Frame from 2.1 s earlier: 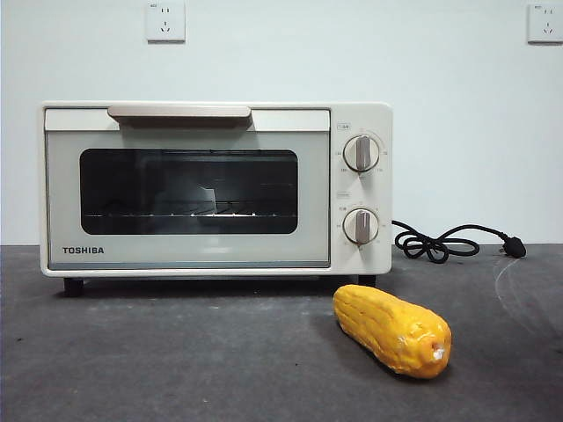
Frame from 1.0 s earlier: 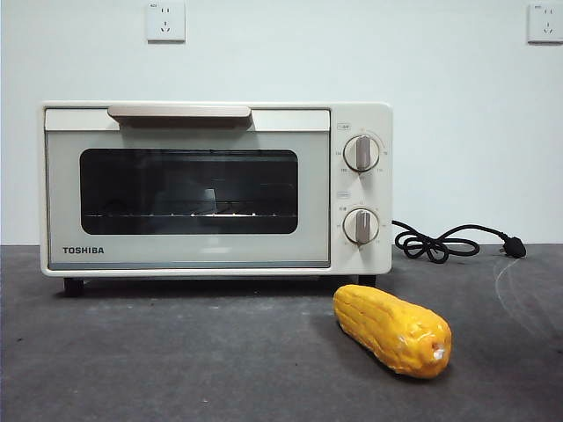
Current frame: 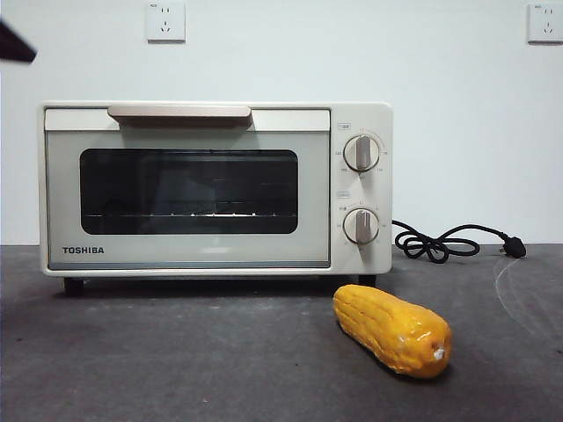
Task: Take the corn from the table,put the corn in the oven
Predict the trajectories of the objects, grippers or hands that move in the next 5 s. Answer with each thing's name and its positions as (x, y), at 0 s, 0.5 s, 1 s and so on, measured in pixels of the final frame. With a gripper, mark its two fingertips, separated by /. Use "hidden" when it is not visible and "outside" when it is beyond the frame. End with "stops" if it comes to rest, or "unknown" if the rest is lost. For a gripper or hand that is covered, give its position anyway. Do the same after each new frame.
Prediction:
yellow corn cob: (393, 331) (393, 331) (393, 331) (393, 331) (394, 331) (397, 331) (359, 209) (349, 6) hidden hidden hidden
left gripper: (32, 60)/(35, 54) outside outside outside outside outside outside (170, 59)/(174, 55) (177, 91)/(182, 87) (172, 105)/(177, 102) (164, 107)/(170, 105)
right gripper: outside outside outside (337, 119)/(430, 169) (338, 270)/(432, 274) (362, 333)/(423, 319) (333, 216)/(382, 204) outside outside outside outside

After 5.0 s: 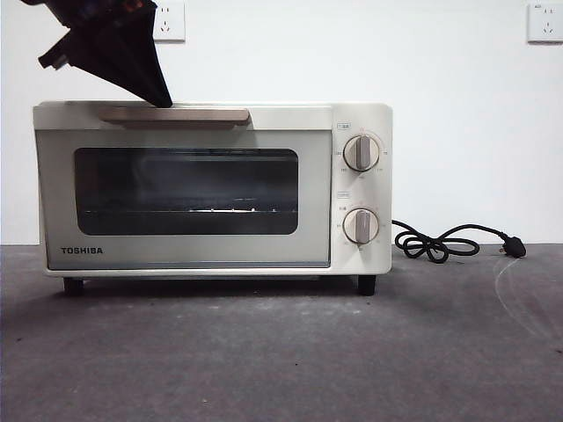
yellow corn cob: hidden hidden hidden hidden hidden (116, 67) (142, 161) (196, 182) (207, 198) (206, 204) (206, 204)
oven door with glass window: (185, 186) (179, 191) (176, 239) (174, 289) stops
left gripper: (164, 107)/(170, 105) (163, 132)/(169, 129) (173, 122)/(180, 119) outside outside outside outside outside outside outside outside
right gripper: outside outside outside outside outside outside (137, 176)/(158, 160) (192, 194)/(207, 177) (200, 205)/(224, 175) (170, 199)/(200, 159) (131, 186)/(162, 140)

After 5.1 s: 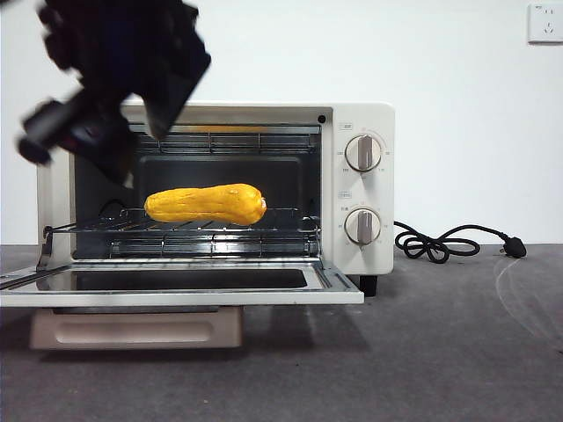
yellow corn cob: (206, 204) (206, 204) (206, 204) (206, 204) (206, 204) (206, 204) (209, 201) (217, 191) (218, 196) stops
oven door with glass window: (174, 291) (174, 291) (174, 291) (174, 291) (174, 291) (174, 290) (177, 264) (184, 186) stops
left gripper: outside outside outside outside outside outside outside (40, 168)/(44, 162) (54, 116)/(58, 111) (33, 15)/(37, 11) outside

